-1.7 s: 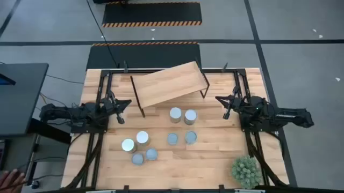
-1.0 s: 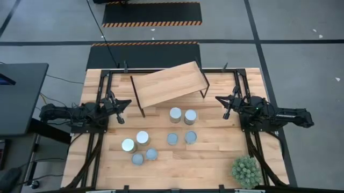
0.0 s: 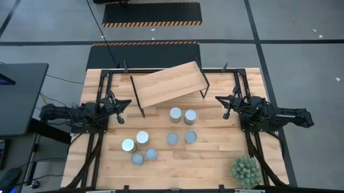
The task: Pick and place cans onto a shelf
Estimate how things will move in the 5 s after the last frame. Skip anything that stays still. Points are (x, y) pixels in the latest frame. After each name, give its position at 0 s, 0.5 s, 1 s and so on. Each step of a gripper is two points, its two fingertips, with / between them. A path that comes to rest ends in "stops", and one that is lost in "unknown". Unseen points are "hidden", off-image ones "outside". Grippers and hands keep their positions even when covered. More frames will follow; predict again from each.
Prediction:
robot's left gripper: (131, 100)/(131, 101) (131, 101)/(131, 102) (125, 96)/(125, 96) (120, 94)/(120, 94) (127, 100)/(127, 100) (124, 94)/(122, 98) (125, 105)/(123, 109) (125, 123)/(124, 127) (119, 131)/(119, 136) (121, 134)/(122, 142) (125, 138)/(125, 154)
robot's right gripper: (215, 97)/(215, 96) (215, 97)/(215, 96) (224, 85)/(225, 85) (230, 81)/(230, 80) (234, 77)/(234, 77) (229, 76)/(229, 76) (219, 78)/(219, 78) (209, 93)/(209, 93) (199, 101)/(199, 100) (195, 102)/(195, 102) (195, 102)/(195, 101)

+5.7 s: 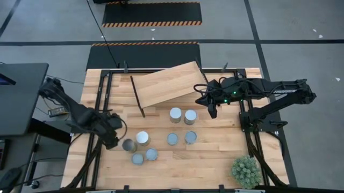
tall can with yellow-green label: (129, 146) (130, 146) (132, 147) (131, 146) (131, 146) (131, 146) (132, 142) (135, 125) (143, 108) (150, 91) (145, 81)
robot's left gripper: (116, 128)/(120, 141) (125, 135)/(126, 149) (130, 137)/(130, 153) (130, 137)/(130, 153) (130, 138)/(130, 153) (130, 142)/(131, 154) (129, 140)/(130, 151) (128, 125)/(129, 137) (142, 102)/(143, 114) (150, 82)/(150, 94) (144, 73)/(145, 83)

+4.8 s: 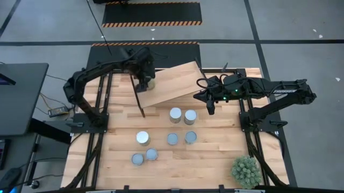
tall can with yellow-green label: (148, 83) (142, 78) (141, 78) (141, 78) (141, 77) hidden (141, 77) stops
robot's left gripper: (147, 76)/(148, 87) (141, 72)/(142, 83) (140, 70)/(142, 83) (144, 64)/(146, 77) (146, 73)/(148, 86) (150, 101)/(149, 116) (148, 127)/(145, 143) (140, 131)/(144, 145) (135, 134)/(144, 144) (137, 127)/(146, 138) (140, 126)/(148, 137)
robot's right gripper: (193, 97)/(193, 96) (193, 96)/(193, 96) (193, 96)/(193, 96) (193, 96)/(193, 96) (194, 97)/(194, 96) (198, 94)/(198, 93) (198, 97)/(198, 96) (198, 99)/(198, 98) (198, 104)/(198, 103) stops

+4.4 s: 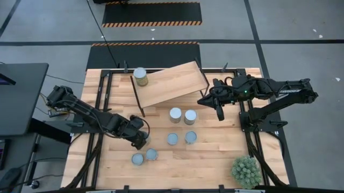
robot's left gripper: (135, 130)/(144, 140) (141, 126)/(148, 138) (140, 131)/(149, 140) (139, 122)/(149, 132) (138, 127)/(149, 135) (135, 128)/(146, 136) (137, 131)/(149, 136) (142, 134)/(153, 142) stops

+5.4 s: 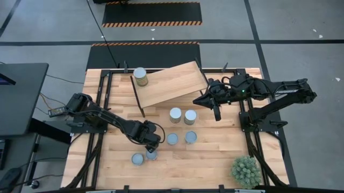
tall can with pale label: hidden (152, 136) (158, 114) (164, 92) (164, 79) stops
robot's left gripper: (143, 135)/(151, 143) (145, 134)/(151, 143) (160, 117)/(164, 128) (165, 85)/(169, 96) (162, 73)/(166, 83) (162, 74)/(166, 83) (162, 74)/(166, 85) (163, 66)/(168, 78) (163, 66)/(167, 79) (163, 65)/(168, 77) (165, 69)/(168, 83)
robot's right gripper: (193, 103)/(193, 102) (193, 103)/(193, 102) (197, 97)/(197, 96) (197, 91)/(197, 90) (197, 86)/(197, 86) stops

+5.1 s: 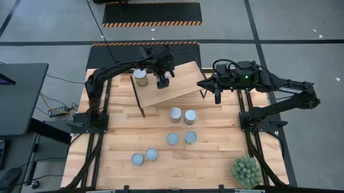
tall can with pale label: (162, 79) (161, 79) (160, 78) (160, 77) (159, 76) (158, 76) (157, 75) stops
robot's left gripper: (165, 69)/(168, 82) (161, 68)/(163, 82) (157, 66)/(158, 80) (158, 63)/(160, 77) (166, 64)/(169, 78) (161, 62)/(164, 76) (155, 63)/(160, 76) (165, 62)/(170, 75) (159, 56)/(167, 68) (157, 57)/(165, 68) (163, 61)/(171, 73)

